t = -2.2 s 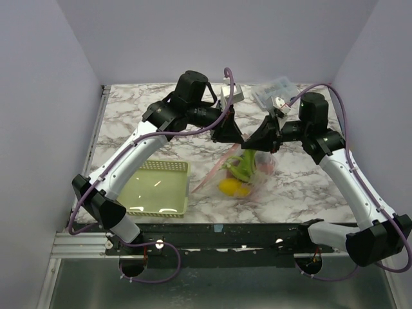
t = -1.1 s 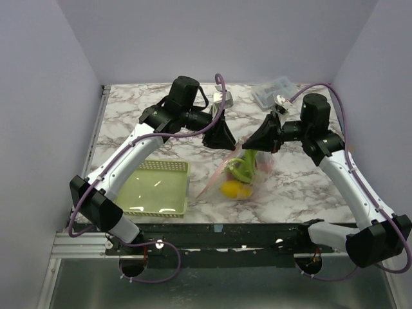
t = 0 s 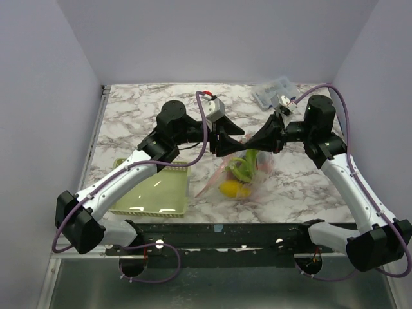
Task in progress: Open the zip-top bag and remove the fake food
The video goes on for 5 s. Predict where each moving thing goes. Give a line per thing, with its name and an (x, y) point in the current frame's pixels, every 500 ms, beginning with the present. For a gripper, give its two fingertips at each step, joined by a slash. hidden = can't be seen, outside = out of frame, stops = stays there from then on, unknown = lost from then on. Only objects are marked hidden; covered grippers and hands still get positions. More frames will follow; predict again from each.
clear zip-top bag with fake food: (240, 173) (241, 173) (242, 174) (243, 175) (241, 173) (241, 173) (240, 173) (243, 175) (230, 171) (223, 169) (223, 169)
robot's left gripper: (245, 133)/(247, 146) (248, 139)/(248, 140) (243, 143)/(243, 144) (243, 142)/(243, 143) (245, 138)/(245, 139) (243, 139)/(243, 139) (240, 138)/(240, 139) (236, 143)/(236, 144) (238, 130)/(238, 131) (246, 142)/(246, 143) (246, 143)/(247, 144)
robot's right gripper: (244, 145)/(244, 145) (245, 145)/(245, 144) (245, 146)/(245, 145) (245, 147)/(245, 144) (244, 141)/(244, 137) (244, 137)/(244, 137) (245, 129)/(246, 129) (244, 145)/(248, 123) (250, 140)/(250, 111) (247, 148)/(244, 132) (248, 145)/(247, 142)

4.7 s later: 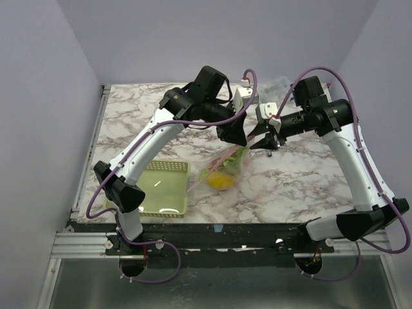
clear zip-top bag with fake food: (223, 169) (223, 169) (223, 169) (226, 166) (226, 163) (227, 160) (226, 159) (229, 161) (230, 164) (234, 166) (238, 167)
robot's left gripper: (246, 142)/(246, 143) (246, 145)/(247, 146) (240, 151)/(240, 152) (229, 153)/(229, 154) (225, 146)/(226, 147) (222, 137)/(223, 138) (213, 137)/(213, 138) (227, 143)/(228, 144) (232, 145)/(232, 146) stops
robot's right gripper: (249, 148)/(247, 138) (248, 144)/(248, 144) (249, 144)/(249, 144) (247, 139)/(247, 139) (249, 137)/(249, 136) (258, 129)/(258, 128) (254, 146)/(257, 126) (248, 147)/(246, 120) (239, 143)/(239, 138) (241, 145)/(241, 145) (248, 143)/(248, 143)

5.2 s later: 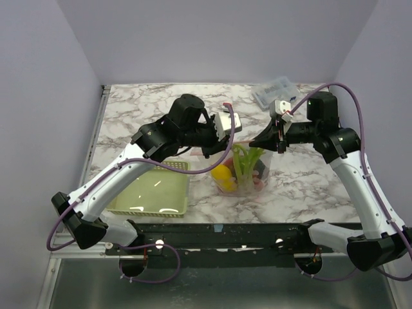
clear zip-top bag with fake food: (239, 167) (240, 166) (240, 166) (241, 165) (242, 164) (243, 162) (245, 161) (246, 163) (246, 167) stops
robot's left gripper: (230, 144)/(230, 146) (221, 145)/(222, 146) (216, 145)/(216, 146) (210, 146)/(211, 147) (204, 147)/(205, 148) (200, 147)/(200, 148) (199, 139)/(210, 161) (212, 119)/(221, 141) (234, 119)/(240, 137) (237, 134)/(239, 142) (240, 140)/(240, 145)
robot's right gripper: (250, 143)/(250, 142) (252, 142)/(252, 141) (254, 141)/(254, 140) (255, 140)/(255, 140) (256, 139)/(256, 138) (257, 138)/(257, 137) (259, 137)/(259, 136) (259, 142)/(259, 142) (258, 146)/(258, 146) stops

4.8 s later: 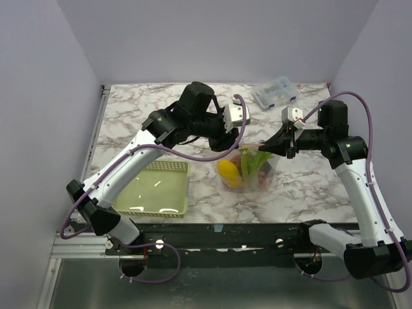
clear zip-top bag with fake food: (245, 167) (245, 167) (245, 167) (246, 167) (242, 161) (239, 153) (240, 157) (241, 166) stops
robot's left gripper: (238, 138)/(239, 146) (240, 140)/(240, 144) (238, 141)/(239, 146) (239, 144)/(239, 144) (239, 136)/(239, 136) (243, 113)/(243, 113) (246, 150)/(246, 150) (244, 154)/(244, 154) stops
robot's right gripper: (258, 147)/(258, 147) (258, 147)/(258, 147) (258, 147)/(258, 147) (258, 148)/(258, 147) (259, 145)/(259, 144) (257, 124)/(257, 124) (259, 174)/(260, 160) (259, 170)/(260, 151) (247, 162)/(251, 145) (244, 162)/(248, 148) (245, 158)/(247, 152)

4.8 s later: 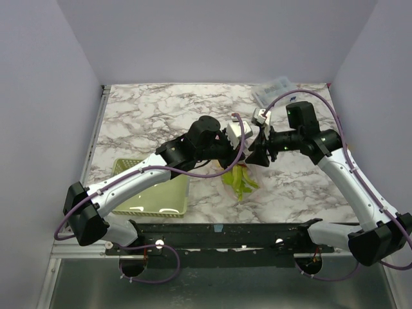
robot's left gripper: (246, 157)/(246, 157) (245, 157)/(245, 157) (232, 146)/(244, 161) (218, 158)/(231, 166) (232, 176)/(246, 176) (229, 183)/(245, 183) (232, 186)/(249, 183) (235, 189)/(255, 185) (232, 198)/(250, 194) (235, 200)/(248, 196) (235, 201)/(245, 199)
robot's right gripper: (245, 160)/(248, 150) (245, 155)/(245, 155) (244, 151)/(244, 151) (245, 153)/(245, 152) (247, 157)/(247, 157) (247, 158)/(247, 158) (246, 160)/(246, 159) (245, 163)/(245, 163) (245, 165)/(245, 165) stops

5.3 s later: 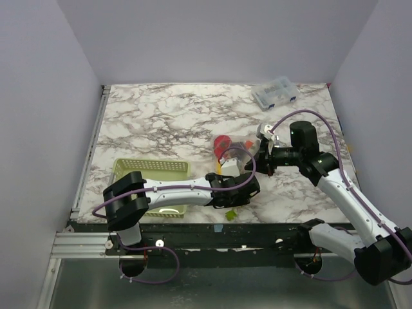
clear zip-top bag with fake food: (234, 168) (234, 168) (235, 166) (236, 165) (235, 166) (233, 166) (231, 167) (229, 168) (229, 167) (224, 165) (216, 164)
robot's left gripper: (236, 201)/(245, 199) (237, 199)/(241, 199) (237, 198)/(237, 198) (237, 187)/(238, 187) (239, 186)/(240, 186) (236, 189)/(236, 189) (237, 184)/(237, 184) (234, 187)/(234, 187) (230, 185)/(230, 185) (229, 179)/(229, 179) (224, 174)/(224, 174)
robot's right gripper: (244, 167)/(244, 167) (244, 167)/(244, 167) (245, 169)/(245, 168) (245, 177)/(245, 176) (243, 184)/(243, 184) (242, 188)/(242, 188) (239, 193)/(239, 193) (241, 184)/(241, 184) (242, 188)/(242, 188) (244, 192)/(244, 191) (244, 193)/(243, 193)

